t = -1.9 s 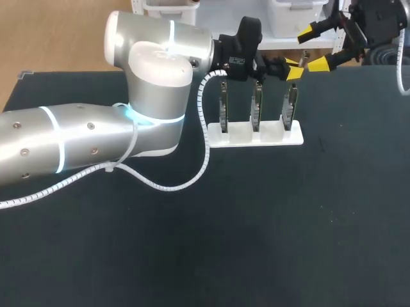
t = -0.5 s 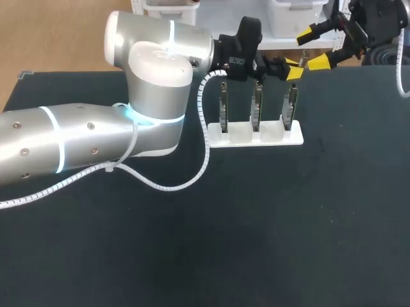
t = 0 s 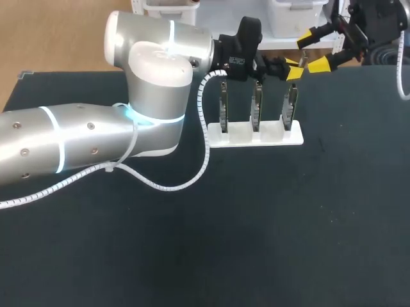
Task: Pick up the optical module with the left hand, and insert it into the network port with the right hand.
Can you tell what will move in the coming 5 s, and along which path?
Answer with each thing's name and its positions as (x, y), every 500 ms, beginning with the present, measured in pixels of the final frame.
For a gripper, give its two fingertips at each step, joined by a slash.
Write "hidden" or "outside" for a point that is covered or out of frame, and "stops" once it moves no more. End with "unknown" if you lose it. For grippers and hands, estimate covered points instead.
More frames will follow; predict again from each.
robot's left gripper: (298, 70)/(300, 72) (298, 70)/(300, 72) (298, 70)/(300, 72) (298, 69)/(300, 72) (295, 64)/(303, 79) (289, 63)/(300, 83) (280, 59)/(290, 82) (275, 61)/(284, 86) (275, 67)/(285, 92) (279, 70)/(288, 94) (277, 71)/(286, 95)
robot's right gripper: (308, 67)/(297, 46) (309, 66)/(299, 44) (304, 60)/(299, 51) (303, 57)/(301, 53) (303, 55)/(301, 51) (304, 55)/(302, 51) (304, 54)/(303, 50) stops

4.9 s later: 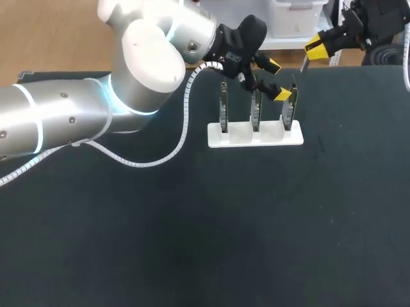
small metal optical module: (306, 61) (306, 61) (307, 61) (307, 62) (309, 63) (306, 63) (300, 62) (299, 64) (300, 67) (295, 70) (295, 73)
robot's right gripper: (307, 54)/(306, 50) (308, 54)/(306, 50) (308, 54)/(306, 51) (308, 55)/(306, 52) (310, 55)/(308, 52) (308, 56)/(306, 52) (299, 54)/(297, 51) (296, 58)/(294, 55) (299, 61)/(297, 58) (295, 64)/(294, 60) (295, 67)/(294, 63)

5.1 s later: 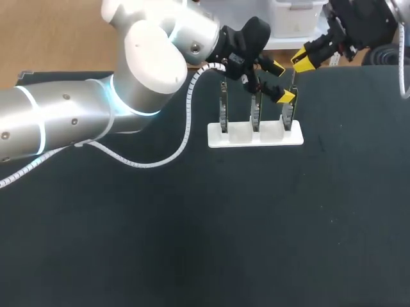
robot's right gripper: (295, 67)/(294, 64) (295, 70)/(294, 66) (297, 68)/(296, 64) (296, 69)/(295, 65) (293, 68)/(292, 65) (294, 68)/(293, 64) (295, 69)/(293, 65) (295, 69)/(294, 65) (295, 70)/(293, 66) (294, 73)/(293, 69) (295, 76)/(292, 66)

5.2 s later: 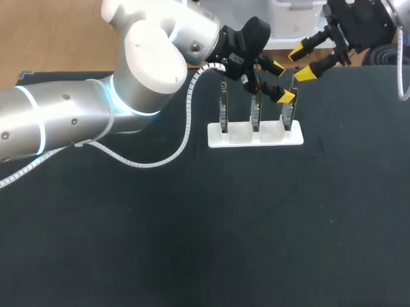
small metal optical module: (295, 78) (295, 78) (295, 78) (295, 78) (295, 78) (295, 78) (295, 78) (295, 79) (294, 83) (293, 86) (292, 88)
robot's right gripper: (296, 76)/(291, 59) (311, 77)/(305, 51) (317, 79)/(312, 52) (316, 67)/(314, 60) (310, 53)/(310, 53) (301, 56)/(301, 56) (297, 60)/(297, 60) (295, 64)/(295, 64) (293, 68)/(293, 68) (293, 71)/(293, 71) (293, 75)/(293, 75)

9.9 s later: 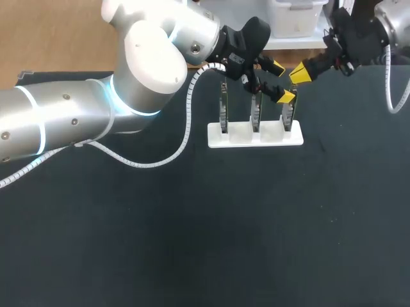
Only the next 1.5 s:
robot's left gripper: (281, 73)/(290, 98) (281, 73)/(290, 98) (281, 73)/(290, 98) (280, 56)/(290, 82)
robot's right gripper: (291, 79)/(291, 79) (292, 78)/(292, 78) (296, 65)/(295, 65) (310, 54)/(310, 54)

